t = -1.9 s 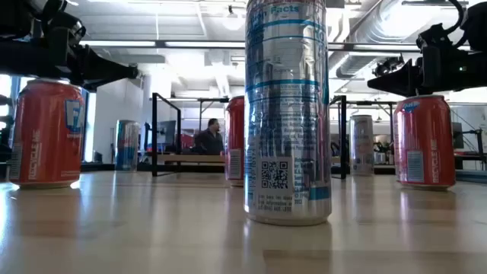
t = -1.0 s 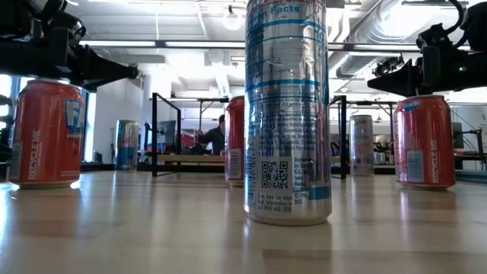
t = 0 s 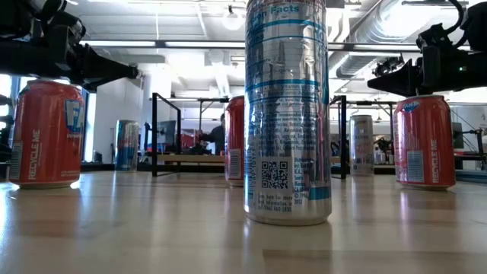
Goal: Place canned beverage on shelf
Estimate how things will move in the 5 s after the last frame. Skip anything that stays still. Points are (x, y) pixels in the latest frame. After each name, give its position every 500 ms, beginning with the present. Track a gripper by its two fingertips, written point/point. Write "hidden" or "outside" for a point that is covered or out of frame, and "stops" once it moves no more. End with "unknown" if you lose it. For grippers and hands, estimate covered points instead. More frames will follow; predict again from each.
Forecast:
robot's left gripper: (133, 72)/(133, 72) (125, 20)/(125, 20) (149, 27)/(149, 27) (148, 34)/(148, 34) (79, 39)/(79, 39) (33, 36)/(47, 34) (57, 63)/(81, 62) (41, 80)/(69, 79) (41, 86)/(66, 84) (66, 89)/(71, 88) (65, 52)/(65, 51)

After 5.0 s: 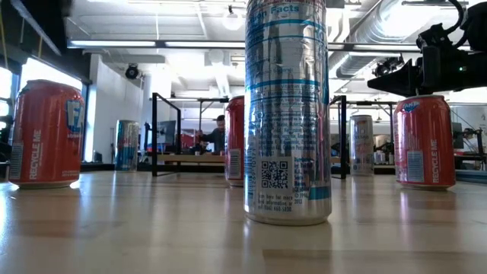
red Fanta can: (46, 134) (62, 136) (77, 137) (84, 138) (92, 137) (100, 137) (105, 135) (108, 136) (110, 138) stops
robot's left gripper: (65, 52)/(65, 51) (8, 90)/(8, 90) (56, 124)/(56, 124) (93, 120)/(93, 120) (104, 117)/(104, 117) (111, 105)/(111, 105) (72, 103)/(72, 103) (113, 132)/(113, 132) (87, 141)/(87, 141) (68, 116)/(68, 116) (98, 119)/(98, 119)

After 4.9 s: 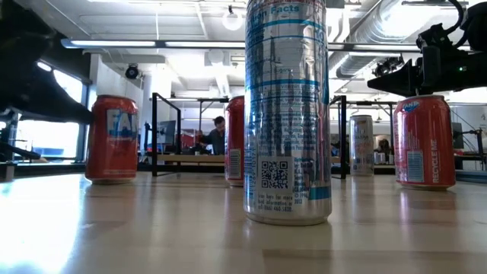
red Fanta can: (112, 139) (113, 140) (114, 140) (114, 141) (114, 141) (114, 141) (114, 141) (114, 141) (114, 141) (114, 141) (130, 132)
robot's left gripper: (95, 118)/(95, 118) (99, 100)/(99, 100) (112, 115)/(112, 115) (81, 115)/(81, 115) (81, 67)/(83, 66) (90, 84)/(103, 83) (106, 95)/(122, 95) (114, 103)/(131, 100) (112, 106)/(129, 103) (112, 112)/(125, 111) (123, 105)/(128, 104)

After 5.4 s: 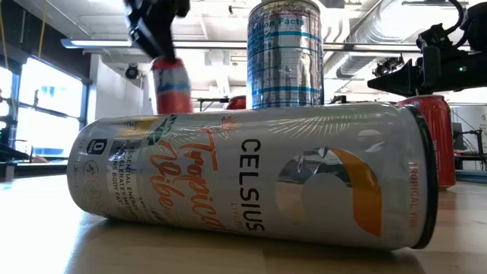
red Fanta can: (174, 94) (183, 105) (192, 116) (200, 127) (204, 130) stops
robot's left gripper: (167, 71)/(173, 64) (204, 66)/(205, 61) (201, 90)/(199, 90) (203, 108)/(202, 107) (204, 113)/(204, 111) (205, 114)/(205, 111) (202, 114)/(202, 112) (203, 114)/(202, 112) (200, 111)/(199, 111) (209, 80)/(210, 71) (213, 60)/(214, 50)

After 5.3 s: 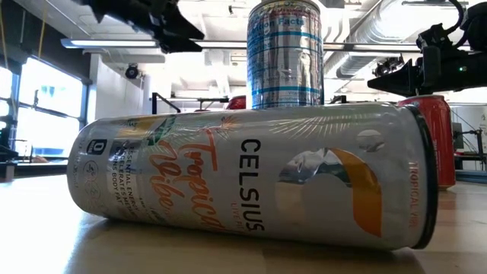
robot's left gripper: (202, 51)/(204, 39) (198, 61)/(195, 46) (205, 28)/(204, 23) (188, 11)/(188, 11) (177, 37)/(177, 37) (168, 67)/(168, 67) (170, 65)/(170, 65) (169, 65)/(169, 65) (169, 65)/(169, 65) (168, 65)/(168, 65) (165, 66)/(165, 66)
robot's right gripper: (368, 85)/(368, 85) (368, 85)/(368, 85) (368, 85)/(368, 85) (368, 85)/(368, 85) (368, 78)/(368, 78) (378, 21)/(378, 21) (347, 21)/(347, 21) outside outside/(377, 23) (334, 70)/(334, 109) (341, 133)/(338, 149)

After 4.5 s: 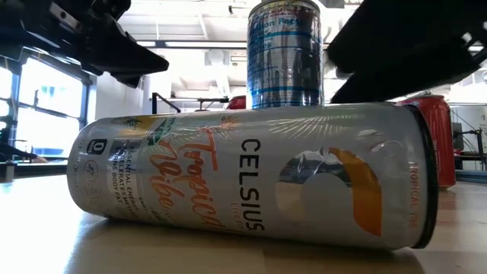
white Celsius can: (255, 175) (248, 175) (238, 173) hidden hidden hidden hidden (367, 78) (385, 95) (403, 112) (414, 122)
robot's left gripper: (168, 65)/(168, 65) (165, 66)/(165, 66) (165, 66)/(165, 66) (162, 62)/(162, 62) (158, 40)/(158, 40) (144, 28)/(144, 28) (139, 34)/(139, 34) stops
robot's right gripper: (334, 70)/(334, 109) (341, 133)/(338, 149) (334, 228)/(331, 198) (354, 190)/(339, 183) outside outside outside/(367, 1) (396, 42)/(418, 55) (433, 63)/(453, 72) (430, 68)/(450, 77) (428, 69)/(449, 79)

